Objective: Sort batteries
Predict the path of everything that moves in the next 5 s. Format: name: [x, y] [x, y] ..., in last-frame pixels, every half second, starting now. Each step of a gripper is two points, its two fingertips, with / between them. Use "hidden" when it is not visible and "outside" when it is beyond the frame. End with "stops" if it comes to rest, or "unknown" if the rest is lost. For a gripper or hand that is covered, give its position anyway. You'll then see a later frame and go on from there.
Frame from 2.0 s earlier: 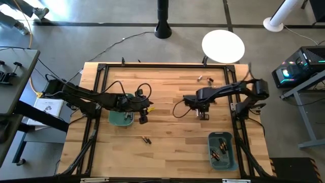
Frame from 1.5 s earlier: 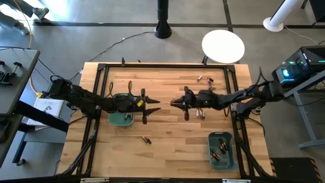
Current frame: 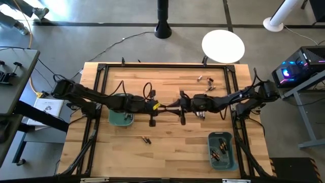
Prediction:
silver battery: [166, 108] hidden hidden hidden [121, 119] stops
robot's left gripper: [168, 108]/[168, 110] [127, 107]/[127, 108] [124, 114]/[124, 115] [122, 113]/[123, 116] [130, 105]/[132, 109] [152, 98]/[153, 104] [152, 100]/[153, 105] [161, 103]/[161, 109] [172, 111]/[171, 117] [170, 111]/[170, 117] [168, 112]/[168, 116]
robot's right gripper: [167, 110]/[167, 106] [168, 107]/[169, 101] [168, 108]/[169, 102] [168, 108]/[169, 102] [186, 106]/[188, 101] [197, 96]/[199, 92] [198, 100]/[199, 98] [173, 107]/[173, 106] [168, 117]/[168, 117] [167, 115]/[167, 114] [167, 114]/[167, 113]

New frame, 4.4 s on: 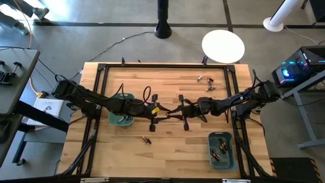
silver battery: [167, 115] [167, 114] [168, 114] [168, 114] [167, 113] [166, 111] hidden hidden hidden [121, 114] [121, 114]
robot's left gripper: [170, 111]/[170, 117] [168, 112]/[168, 116] [168, 112]/[167, 119] [170, 112]/[170, 118] [169, 113]/[169, 115] [161, 108]/[161, 110] [130, 108]/[131, 109] [126, 114]/[126, 115] [126, 114]/[127, 116] [129, 109]/[131, 113] [154, 95]/[155, 100]
robot's right gripper: [167, 116]/[167, 115] [167, 114]/[167, 114] [167, 115]/[167, 114] [167, 115]/[167, 114] [167, 114]/[167, 114] [166, 108]/[167, 102] [166, 107]/[167, 100] [166, 108]/[167, 101] [166, 108]/[167, 101] [171, 103]/[173, 96] [191, 87]/[196, 83]

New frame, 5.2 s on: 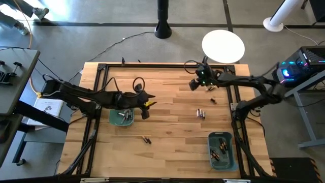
robot's left gripper: [155, 97]/[157, 102] [156, 101]/[157, 106] [156, 103]/[157, 108] [156, 103]/[157, 108] [157, 100]/[158, 105] [163, 112]/[162, 118] [173, 110]/[171, 117] [173, 110]/[172, 113] [173, 114]/[172, 115] [159, 112]/[159, 114] [124, 111]/[125, 112]
robot's right gripper: [190, 83]/[196, 80] [194, 80]/[202, 77] [194, 82]/[200, 78] [196, 82]/[197, 81] [183, 83]/[183, 83] [173, 110]/[173, 109] [172, 112]/[172, 112] [172, 113]/[172, 112] [173, 114]/[172, 112] [174, 103]/[175, 98] [173, 103]/[175, 98]

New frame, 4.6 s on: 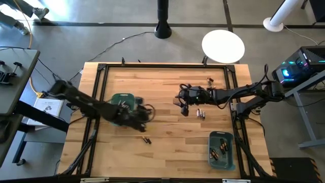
silver battery: [204, 115] [204, 115] [204, 115] [204, 115] [204, 115] hidden hidden hidden hidden [181, 114] [180, 117]
silver battery: [198, 112] [198, 112] [198, 112] [198, 112] [198, 112] hidden [194, 112] [190, 110] [186, 107] [182, 105] [179, 103]
robot's left gripper: [152, 109]/[152, 111] [123, 113]/[123, 114] [125, 111]/[126, 112] [126, 109]/[128, 113] [141, 92]/[144, 98] [152, 97]/[154, 103] [153, 98]/[154, 104] [152, 98]/[154, 105] [154, 100]/[156, 106] [173, 111]/[172, 119] [180, 115]/[178, 123]
robot's right gripper: [174, 103]/[175, 98] [173, 103]/[175, 98] [173, 104]/[175, 98] [174, 104]/[175, 99] [192, 105]/[196, 102] [204, 114]/[209, 112] [203, 116]/[208, 113] [207, 116]/[210, 114] [201, 108]/[201, 107] [182, 117]/[182, 116] [178, 120]/[178, 120]

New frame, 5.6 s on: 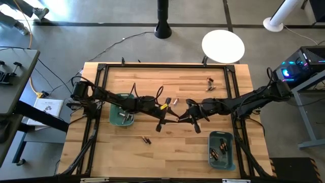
silver battery: [178, 119] [178, 121] [174, 125] hidden hidden hidden hidden hidden [120, 117] hidden hidden
silver battery: [176, 101] [174, 101] [174, 101] [174, 101] [174, 101] [174, 101] [174, 101] [174, 101] [174, 101] [167, 108] [161, 115]
robot's left gripper: [179, 118]/[178, 122] [179, 122]/[178, 124] [176, 125]/[175, 127] [148, 103]/[148, 104] [126, 106]/[127, 107] [124, 109]/[125, 110] [124, 106]/[127, 111] [136, 95]/[139, 101] [142, 96]/[144, 102] [151, 106]/[152, 113] [162, 111]/[163, 118]
robot's right gripper: [178, 121]/[178, 120] [178, 122]/[177, 120] [177, 116]/[177, 110] [179, 111]/[180, 105] [179, 112]/[179, 106] [179, 112]/[179, 106] [179, 112]/[180, 106] [176, 108]/[177, 100] [176, 104]/[175, 97] [170, 111]/[170, 111] [160, 120]/[160, 119]

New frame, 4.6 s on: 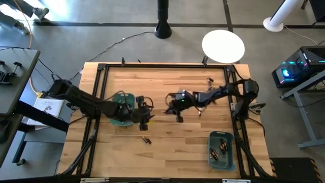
silver battery: [165, 111] [161, 116] [158, 119] [158, 119] [158, 119] hidden hidden hidden [121, 112] hidden hidden
silver battery: [200, 112] hidden hidden hidden hidden hidden hidden hidden [200, 112] [193, 114] [180, 116]
robot's left gripper: [154, 107]/[155, 114] [162, 111]/[163, 118] [159, 116]/[159, 122] [160, 119]/[159, 122] [160, 120]/[159, 121] [140, 111]/[140, 113] [124, 110]/[125, 111] [124, 108]/[125, 111] [127, 97]/[129, 101] [149, 97]/[151, 101] [151, 102]/[153, 107]
robot's right gripper: [166, 114]/[166, 113] [160, 121]/[160, 120] [160, 120]/[160, 119] [160, 120]/[160, 119] [160, 121]/[160, 119] [163, 117]/[164, 109] [163, 116]/[164, 109] [163, 117]/[164, 109] [169, 113]/[170, 106] [197, 109]/[203, 106] [196, 115]/[199, 113]

